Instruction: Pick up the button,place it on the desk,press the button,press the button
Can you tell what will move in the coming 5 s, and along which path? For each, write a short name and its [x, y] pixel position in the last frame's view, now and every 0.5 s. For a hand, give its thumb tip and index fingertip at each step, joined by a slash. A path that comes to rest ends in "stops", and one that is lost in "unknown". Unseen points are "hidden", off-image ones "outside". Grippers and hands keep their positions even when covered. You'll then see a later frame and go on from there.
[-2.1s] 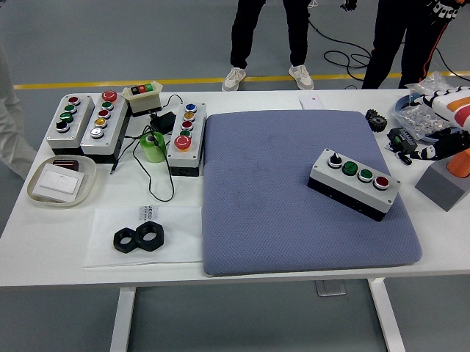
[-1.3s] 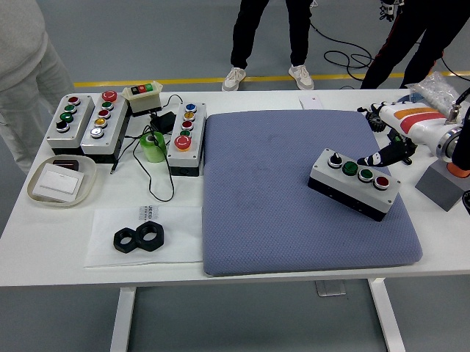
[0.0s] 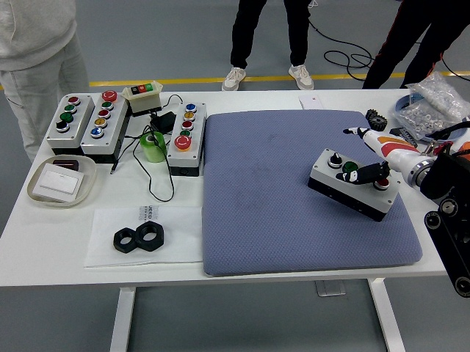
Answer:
grey four-button control box: [354, 184] [354, 184] [353, 185] [352, 186] [352, 187] [353, 189] [353, 191] [353, 190] [348, 184] [340, 189] [329, 200]
right robot hand: [336, 176]/[343, 131] [335, 185]/[342, 142] [333, 194]/[340, 151] [333, 199]/[336, 156] [335, 198]/[336, 155] [337, 200]/[338, 157] [338, 202]/[339, 159] [337, 201]/[338, 158] [332, 197]/[331, 152] [325, 205]/[316, 160] [319, 219]/[298, 176]

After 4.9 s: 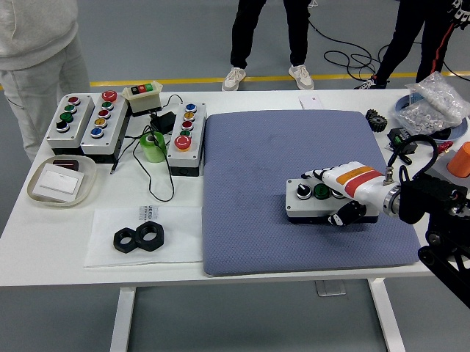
grey four-button control box: [332, 200] [316, 199] [304, 200] [294, 209] [294, 216] [293, 223] [294, 229] [296, 226] [297, 223] stops
right robot hand: [322, 219]/[302, 176] [308, 219]/[283, 175] [297, 219]/[270, 177] [287, 228]/[261, 185] [285, 235]/[262, 191] [285, 242]/[261, 199] [287, 249]/[262, 207] [286, 247]/[262, 204] [278, 245]/[263, 197] [288, 229]/[271, 177] [314, 190]/[294, 136]

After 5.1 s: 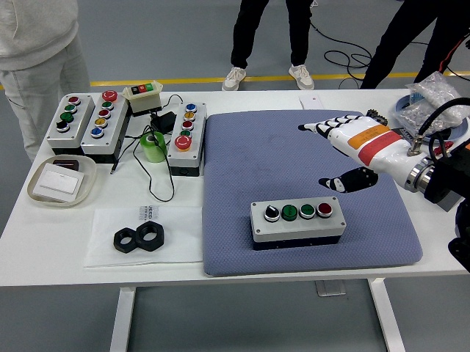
right robot hand: [319, 182]/[299, 128] [375, 174]/[347, 151] [438, 176]/[413, 160] [429, 186]/[406, 177] [385, 188]/[364, 182] [346, 194]/[324, 189] [317, 210]/[296, 204] [319, 194]/[298, 186] [336, 190]/[318, 182] [345, 204]/[327, 196] [344, 211]/[327, 204]

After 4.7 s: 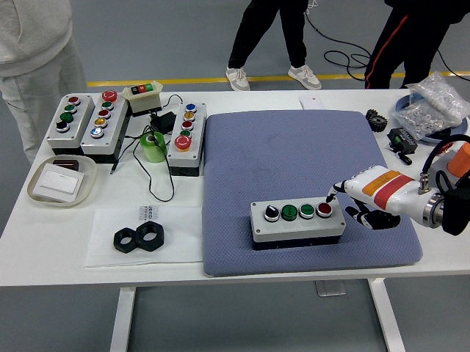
right robot hand: [346, 209]/[328, 202] [343, 212]/[326, 205] [339, 214]/[325, 208] [338, 212]/[324, 207] [337, 211]/[324, 206] [336, 213]/[323, 206] [338, 212]/[325, 207] [336, 212]/[324, 208] [335, 215]/[322, 210] [336, 203]/[322, 199] [356, 157]/[342, 154]
human hand on the left: outside outside outside [63, 98]/[70, 112] [204, 165]/[217, 178] [239, 191]/[254, 204] [242, 193]/[256, 206] [241, 194]/[255, 207] [240, 194]/[254, 208] [247, 195]/[256, 206] [261, 188]/[268, 220]

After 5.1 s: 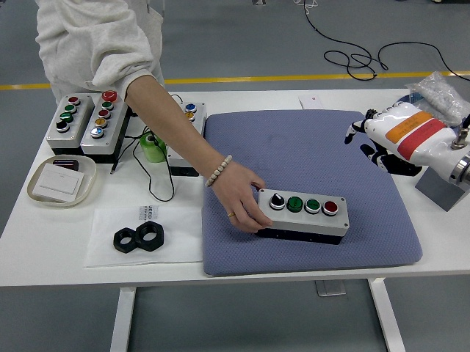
grey four-button control box: [303, 216] [330, 193] [311, 216] stops
right robot hand: [361, 147]/[347, 143] [365, 182]/[362, 141] [362, 164]/[358, 140] [369, 156]/[356, 148] [386, 157]/[373, 147] [395, 156]/[383, 146] [400, 155]/[389, 145] [403, 160]/[394, 148] [409, 164]/[399, 151] [414, 161]/[406, 147] [416, 157]/[411, 141]
human hand on the left: [264, 186]/[271, 224] [303, 157]/[297, 190] [263, 188]/[258, 219] outside outside outside outside outside outside outside outside

